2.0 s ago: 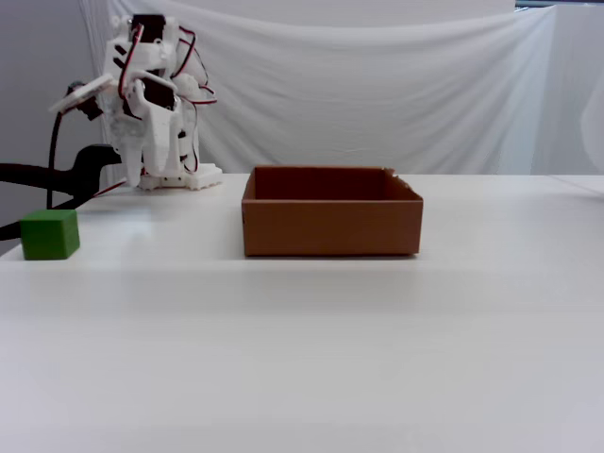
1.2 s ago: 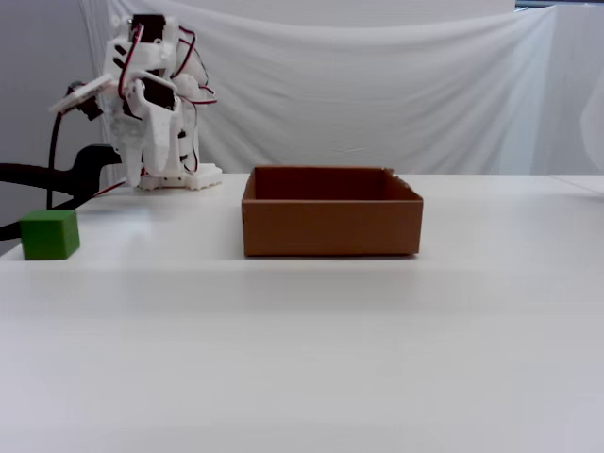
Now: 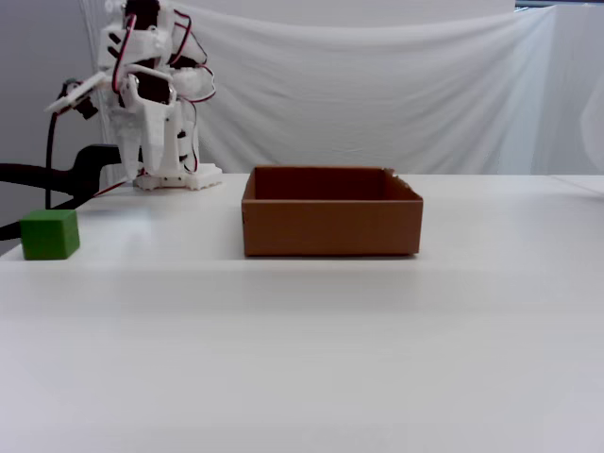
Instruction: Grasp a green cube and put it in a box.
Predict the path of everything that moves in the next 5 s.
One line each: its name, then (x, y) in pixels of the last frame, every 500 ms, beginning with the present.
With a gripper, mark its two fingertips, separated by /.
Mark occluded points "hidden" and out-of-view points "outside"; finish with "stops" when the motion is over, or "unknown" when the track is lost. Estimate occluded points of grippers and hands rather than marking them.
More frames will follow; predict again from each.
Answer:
green cube: (50, 234) (50, 234) (50, 234) (50, 234) (50, 234) (50, 234) (50, 234) (43, 235) (43, 235) (102, 191) (160, 148)
white robot gripper: (131, 180)/(154, 173) (115, 172)/(146, 169) (93, 166)/(135, 167) (67, 174)/(122, 176) (50, 186)/(109, 189) (34, 199)/(97, 202) (13, 210)/(80, 214) (9, 233)/(80, 236) (16, 243)/(79, 249) (78, 203)/(134, 203) (140, 163)/(189, 156)

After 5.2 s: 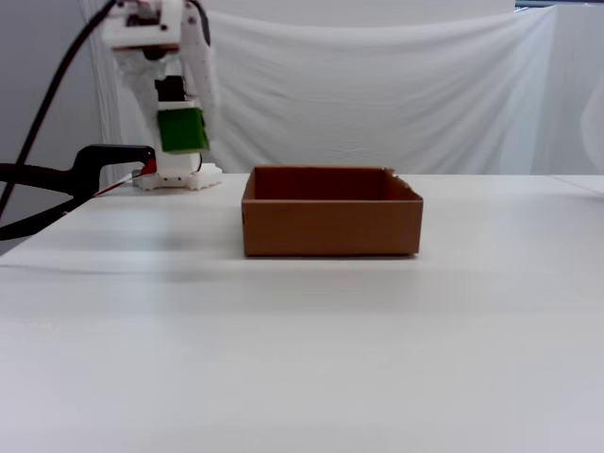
green cube: (183, 130) (236, 160) (289, 189) (321, 207) stops
white robot gripper: (164, 147)/(211, 138) (216, 172)/(261, 167) (268, 197)/(312, 196) (299, 214)/(343, 214) (242, 182)/(290, 172) (141, 152)/(181, 137) (126, 183)/(152, 177) (126, 189)/(149, 183) stops

